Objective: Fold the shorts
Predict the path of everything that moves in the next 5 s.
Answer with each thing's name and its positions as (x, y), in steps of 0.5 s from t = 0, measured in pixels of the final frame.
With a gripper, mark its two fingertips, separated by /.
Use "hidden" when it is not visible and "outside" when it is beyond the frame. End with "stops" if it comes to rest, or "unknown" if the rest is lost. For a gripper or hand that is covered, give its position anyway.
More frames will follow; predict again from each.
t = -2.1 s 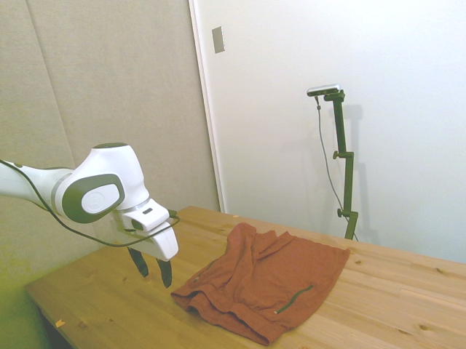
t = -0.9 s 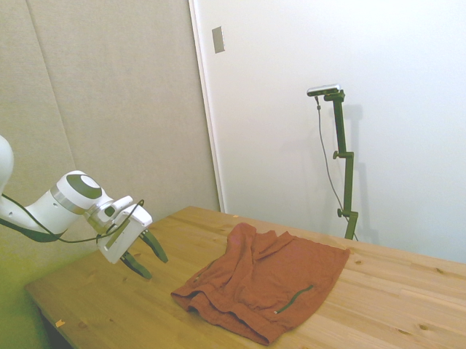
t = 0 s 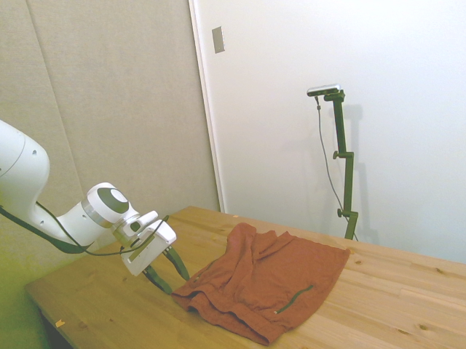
gripper: (187, 278)/(171, 290) (196, 281)/(180, 293) (198, 284)/(183, 295) (194, 290)/(186, 295) (191, 288)/(189, 289) (191, 251)/(191, 251) (211, 232)/(211, 232) (237, 269)/(237, 269) (252, 313)/(252, 313) (258, 316)/(252, 314) (237, 260)/(224, 264)

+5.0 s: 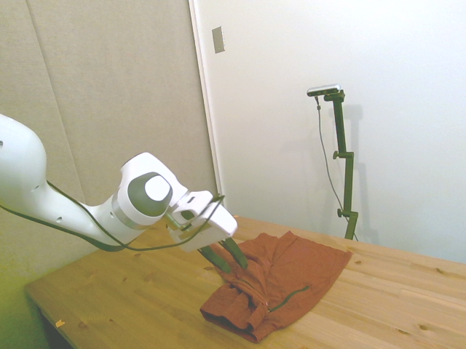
rust-orange shorts: (272, 281) (272, 281) (272, 281) (272, 281) (272, 281) (273, 281) (276, 280) (280, 280) (282, 283) (282, 286) (282, 286)
gripper: (237, 260)/(224, 264) (215, 245)/(198, 257) (221, 246)/(205, 258) (238, 244)/(222, 256) (232, 244)/(220, 252) (229, 248)/(224, 251) (236, 240)/(236, 240) (278, 208)/(278, 208) (321, 227)/(321, 227) (333, 220)/(331, 221) (305, 227)/(294, 230)

